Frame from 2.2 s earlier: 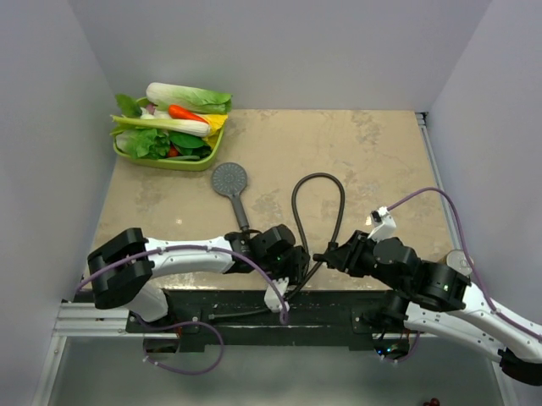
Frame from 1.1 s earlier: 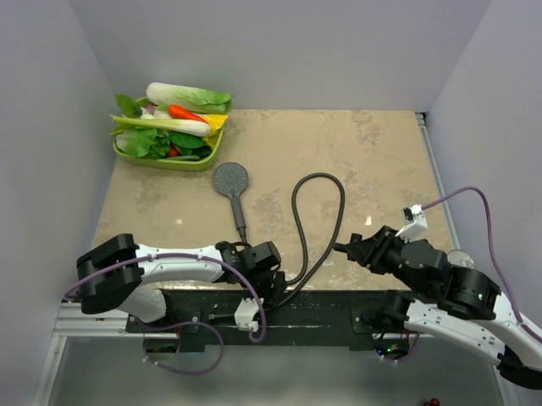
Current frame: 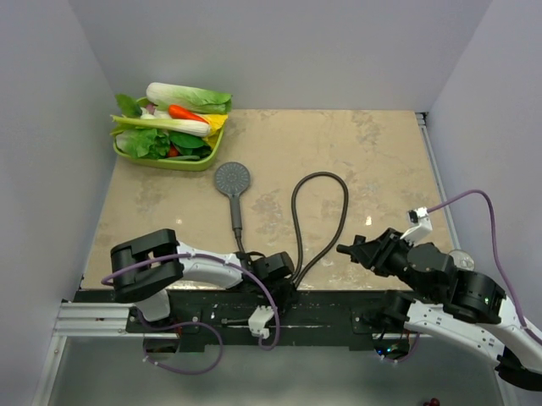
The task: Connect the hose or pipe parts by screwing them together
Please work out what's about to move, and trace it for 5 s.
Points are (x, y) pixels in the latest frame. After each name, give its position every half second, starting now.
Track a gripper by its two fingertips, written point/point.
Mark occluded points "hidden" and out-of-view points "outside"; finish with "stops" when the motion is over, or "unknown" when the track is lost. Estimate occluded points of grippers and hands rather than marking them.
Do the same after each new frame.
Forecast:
dark flexible hose: (295, 245) (286, 235) (269, 222) (245, 225) stops
black T-shaped fitting: (351, 247) (353, 243) (353, 238) (350, 236) (350, 236) (350, 236) (350, 238) stops
robot's left gripper: (297, 297)/(294, 297) (291, 191)/(288, 193) (224, 210)/(222, 214) (203, 237)/(192, 255) (233, 229)/(220, 257) (254, 260)/(242, 281) (256, 271)/(249, 284) (261, 270)/(256, 280) (263, 267)/(259, 277) (265, 266)/(259, 280) (266, 269)/(262, 281)
robot's right gripper: (351, 247)/(357, 248) (356, 240)/(362, 242) (353, 237)/(359, 238) (350, 235)/(356, 236) (349, 235)/(355, 236) (349, 235)/(355, 237) (350, 237)/(356, 239) stops

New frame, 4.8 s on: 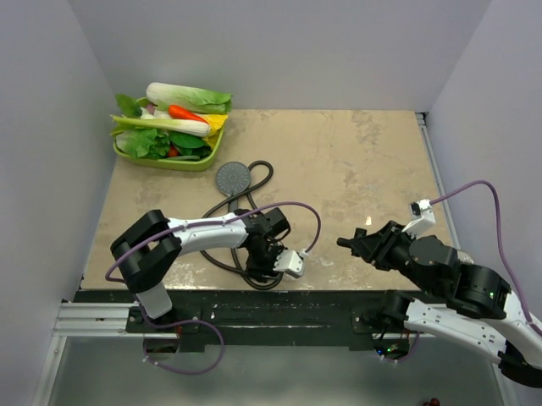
dark flexible hose: (242, 225) (242, 225) (242, 225) (242, 225) (241, 223) (234, 216) (240, 219) stops
black T-shaped fitting: (351, 240) (352, 241) (353, 242) (353, 241) (350, 240) (317, 234) (289, 227) (282, 241) stops
robot's left gripper: (266, 269)/(261, 281) (268, 269)/(263, 284) (270, 271)/(265, 284) (271, 272)/(270, 277) (259, 259)/(257, 265) (267, 229)/(264, 237) (271, 238)/(268, 246) (275, 235)/(273, 243) (275, 239)/(272, 247) stops
robot's right gripper: (351, 240)/(357, 241) (352, 241)/(358, 242) (354, 241)/(359, 242) (354, 241)/(360, 242) (350, 239)/(356, 240) (315, 233)/(321, 228) (288, 230)/(293, 222) (280, 244)/(285, 236) (282, 240)/(287, 232) (278, 242)/(282, 234) (275, 242)/(280, 233)

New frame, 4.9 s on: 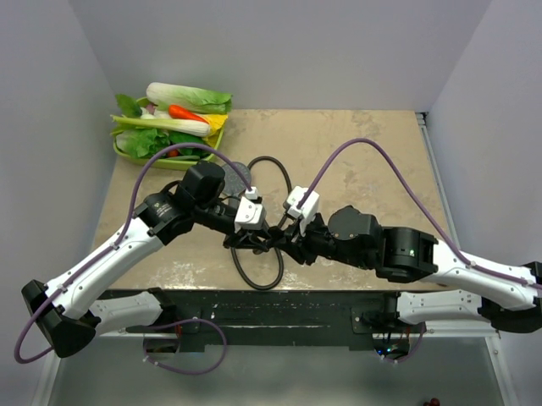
dark flexible hose: (240, 219) (240, 219) (240, 220) (240, 220) (240, 220) (240, 220) (240, 220) (240, 220) (242, 219) (255, 221) (257, 221)
black T-shaped fitting: (279, 239) (279, 241) (277, 245) (276, 245) (274, 242) (272, 242) (271, 243) (267, 245) (257, 253) (271, 279) hidden
robot's left gripper: (272, 240)/(270, 248) (270, 242)/(269, 249) (268, 248)/(265, 256) (266, 248)/(264, 255) (261, 244)/(259, 251) (257, 243)/(255, 250) (255, 243)/(253, 250) (250, 243)/(249, 251) (253, 234)/(251, 242) (249, 249)/(247, 256) (234, 258)/(232, 265)
robot's right gripper: (275, 242)/(280, 234) (274, 244)/(280, 237) (272, 249)/(277, 243) (272, 248)/(277, 244) (267, 245)/(273, 242) (264, 243)/(270, 243) (263, 244)/(269, 245) (259, 245)/(263, 249) (251, 263)/(253, 268) (269, 260)/(269, 261) (293, 285)/(305, 281)

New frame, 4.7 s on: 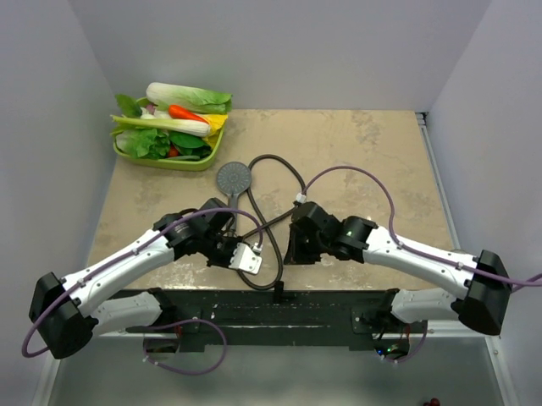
dark flexible hose: (261, 222) (254, 221) (249, 220) (248, 218) (252, 217) (254, 218) (254, 219) stops
black T-shaped fitting: (279, 293) hidden hidden hidden hidden hidden hidden (322, 239) stops
robot's left gripper: (239, 259)/(237, 265) (227, 256)/(226, 262) (226, 250)/(226, 256) (241, 238)/(241, 244) (261, 239)/(261, 249) (253, 217)/(255, 244) (243, 230)/(241, 257) (237, 236)/(229, 264) (247, 233)/(236, 260) (249, 231)/(235, 257) (245, 228)/(232, 255)
robot's right gripper: (285, 262)/(287, 262) (287, 293)/(298, 287) (271, 294)/(282, 289) (283, 277)/(292, 275) (299, 259)/(300, 259) (287, 211)/(312, 215) (305, 237)/(324, 236) (313, 230)/(326, 230) (312, 226)/(326, 226) (316, 228)/(328, 229) (315, 231)/(334, 234)

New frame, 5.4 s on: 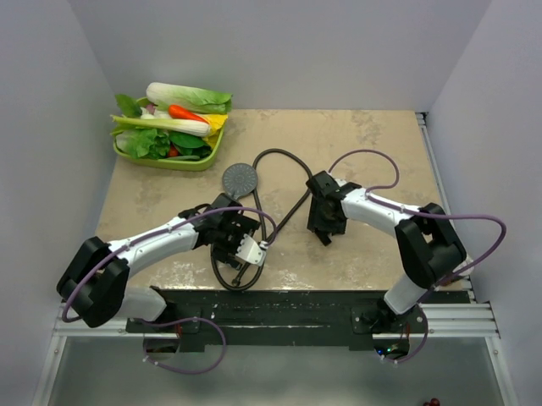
grey shower head: (234, 191) (234, 191) (234, 191) (234, 191) (232, 191) (228, 189) (225, 186) stops
dark flexible hose: (259, 220) (259, 220) (259, 220) (259, 220) (256, 218) (247, 214) (241, 210) (240, 211) (240, 211) (238, 212) (229, 211)
robot's left gripper: (245, 227)/(232, 254) (243, 227)/(231, 254) (243, 228)/(231, 255) (243, 228)/(232, 255) (232, 223)/(225, 251) (209, 208)/(210, 236) (182, 177)/(188, 204) (195, 197)/(200, 224) (193, 192)/(201, 214) (185, 178)/(195, 192) (221, 195)/(221, 198)
robot's right gripper: (314, 230)/(333, 233) (316, 224)/(334, 230) (321, 222)/(338, 229) (325, 230)/(334, 234) (320, 229)/(337, 230) (282, 211)/(306, 207) (262, 240)/(285, 234) (239, 238)/(258, 225) (234, 238)/(245, 218) (242, 236)/(243, 234) (235, 190)/(237, 190)

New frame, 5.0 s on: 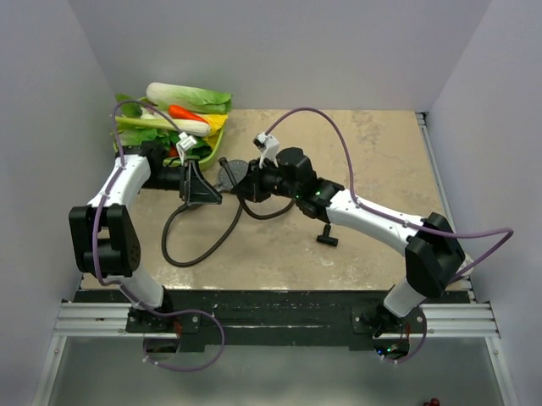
robot's left gripper: (222, 196)/(221, 200) (229, 139)/(232, 143) (231, 155)/(242, 147) (241, 171)/(247, 165) (242, 173)/(244, 170) (243, 171)/(244, 170) (243, 171)/(246, 168) (242, 171)/(244, 169) (246, 175)/(248, 174) (231, 193)/(233, 197) (215, 218)/(215, 224)
robot's right gripper: (234, 190)/(235, 190) (238, 192)/(239, 192) (251, 169)/(252, 169) (243, 184)/(244, 184) (229, 195)/(231, 195) (225, 195)/(226, 195) (219, 202)/(220, 201) (218, 202)/(220, 202) (220, 215)/(230, 214) (279, 219)/(297, 223) (309, 236)/(330, 240)

